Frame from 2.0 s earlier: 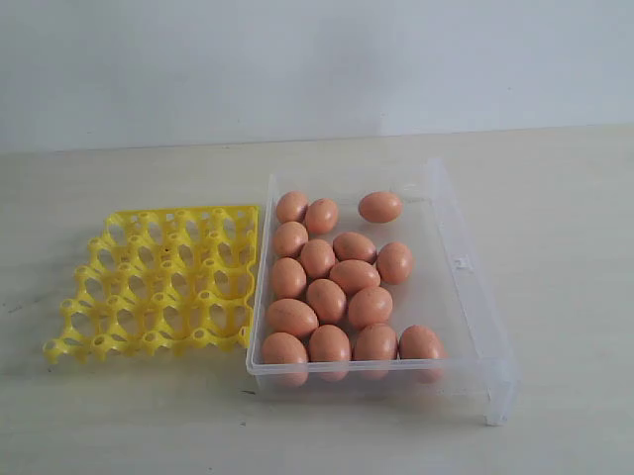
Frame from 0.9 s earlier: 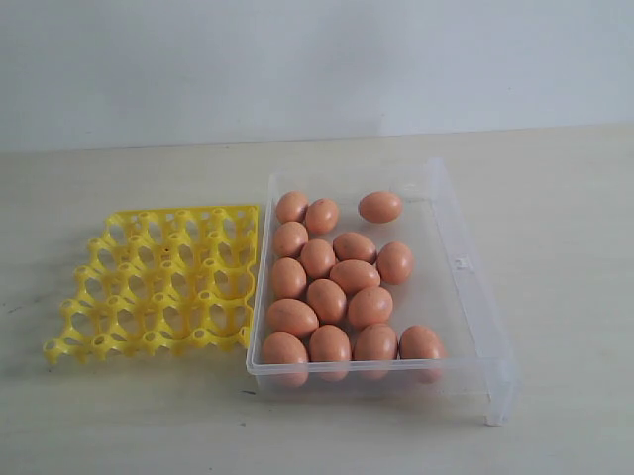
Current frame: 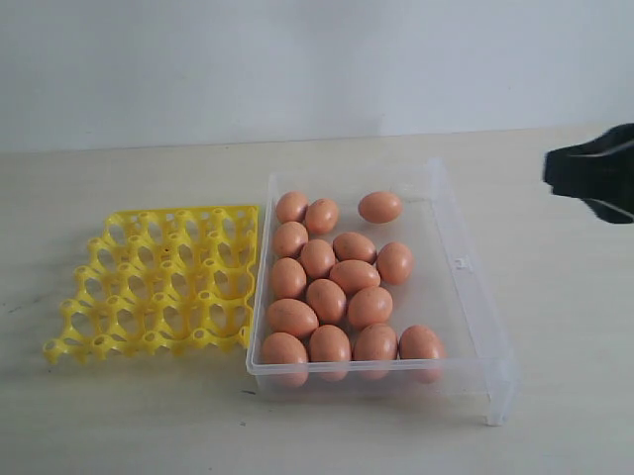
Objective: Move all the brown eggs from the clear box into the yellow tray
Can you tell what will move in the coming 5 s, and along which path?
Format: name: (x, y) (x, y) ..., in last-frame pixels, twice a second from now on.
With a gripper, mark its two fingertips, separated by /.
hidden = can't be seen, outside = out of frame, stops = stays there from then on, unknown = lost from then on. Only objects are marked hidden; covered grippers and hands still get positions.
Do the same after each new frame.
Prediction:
brown egg: (394, 262) (394, 262) (394, 262) (394, 262) (394, 261) (346, 200) (239, 120) (153, 142) (117, 165) (115, 185) (114, 187)
robot's right gripper: (539, 164)/(579, 163) (415, 158)/(418, 158) (372, 235)/(397, 232) (378, 248)/(429, 243) (372, 263)/(417, 259) (363, 233)/(403, 225) (194, 94)/(234, 81) (116, 150)/(154, 131) (109, 190)/(145, 169) (99, 208)/(134, 187) (92, 208)/(129, 190)

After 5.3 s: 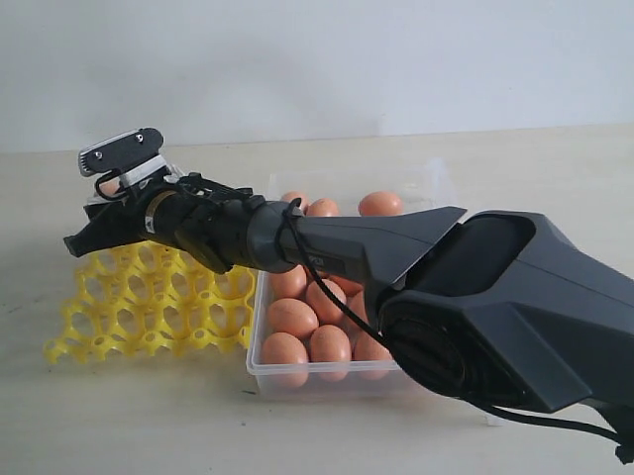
brown egg: (114, 189) hidden (122, 225) stops
brown egg: (355, 277) (355, 277) (355, 277) (356, 278) (360, 275) (365, 271) (368, 268) hidden hidden hidden hidden
brown egg: (369, 308) (369, 308) (369, 308) (371, 308) (373, 309) (374, 310) (374, 307) (369, 297) (365, 291) stops
robot's right gripper: (91, 210)/(129, 191) (104, 216)/(150, 189) (250, 149)/(303, 126) (322, 267)/(346, 227) (344, 294)/(362, 254) (347, 302)/(359, 269) (308, 217)/(329, 183) (188, 140)/(225, 120) (135, 163)/(172, 148) (125, 198)/(162, 182) (127, 213)/(171, 192)

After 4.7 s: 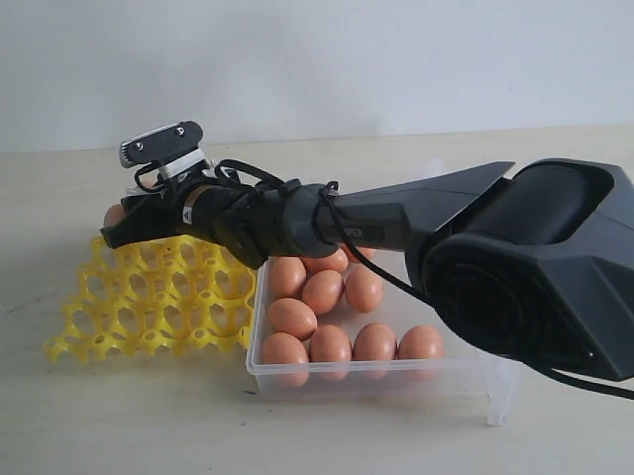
brown egg: (363, 289) (363, 289) (363, 289) (363, 289) (361, 276) (358, 244) hidden (190, 178) (194, 194) (197, 210) (200, 223)
robot's right gripper: (127, 204)/(164, 188) (133, 216)/(177, 194) (292, 188)/(341, 164) (335, 258)/(391, 261) (343, 283)/(387, 287) (333, 244)/(376, 239) (192, 157)/(230, 141) (173, 190)/(207, 172) (175, 205)/(209, 187) (180, 209)/(220, 187) (286, 201)/(333, 180)

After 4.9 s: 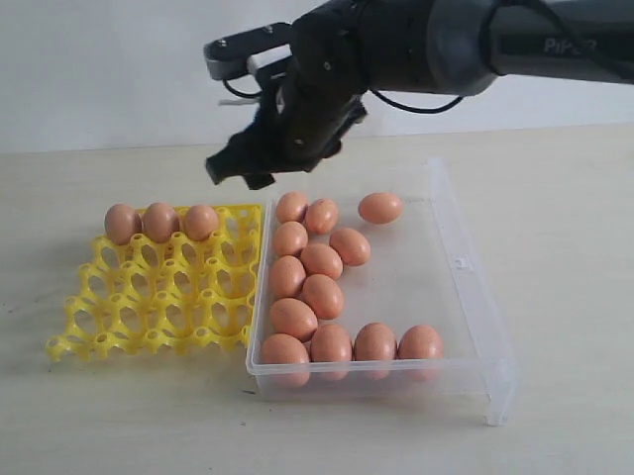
brown egg: (350, 246) (350, 246) (351, 246) (354, 245) hidden hidden hidden hidden (236, 211) (237, 219) (237, 219)
robot's right gripper: (248, 182)/(294, 162) (323, 233)/(364, 209) (331, 241)/(370, 217) (333, 255)/(370, 229) (346, 258)/(377, 235) (222, 166)/(257, 154) (217, 189)/(251, 177) (218, 209)/(252, 196) (211, 212)/(258, 194) (249, 164)/(301, 142) (310, 264)/(352, 233)

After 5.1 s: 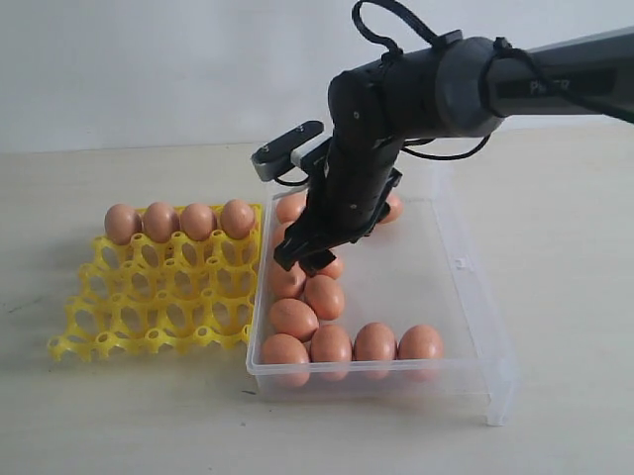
brown egg: (322, 262) (325, 261) (240, 225) (98, 166) (89, 210) (86, 217) hidden hidden (117, 248) stops
brown egg: (324, 297) (335, 301) (337, 303) (334, 303) (331, 303) (331, 303) (331, 303) (331, 303) (331, 303) (332, 303) (336, 303)
robot's right gripper: (307, 269)/(347, 237) (314, 283)/(343, 250) (309, 223)/(333, 193) (83, 190)/(124, 169) (74, 234)/(112, 211) (71, 240)/(108, 218) (81, 247)/(120, 223) (103, 230)/(151, 204) (243, 181)/(300, 156) (291, 273)/(345, 257) (305, 300)/(353, 284)

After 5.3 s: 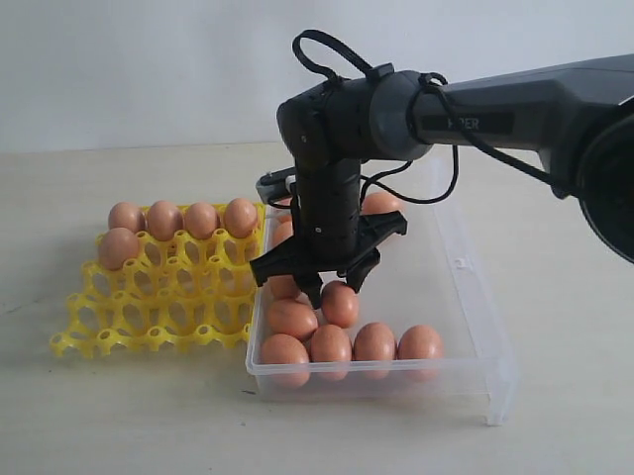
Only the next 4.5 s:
brown egg: (339, 304) (261, 168) hidden hidden (157, 247) stops
brown egg: (375, 350) (375, 350) (375, 350) (375, 350) (375, 350) (375, 350) (375, 350) (379, 350) (388, 342) (268, 199)
brown egg: (420, 352) (420, 352) (420, 352) (420, 352) (420, 352) (420, 352) (420, 352) (427, 356) (438, 359) (433, 357)
robot's right gripper: (313, 301)/(351, 287) (234, 160)/(273, 148) (129, 183)/(167, 166) (124, 212)/(161, 194) (126, 228)/(170, 207) (287, 270)/(334, 241) (349, 324)/(403, 307) (345, 343)/(399, 328) (357, 353)/(403, 338) (223, 164)/(266, 153)

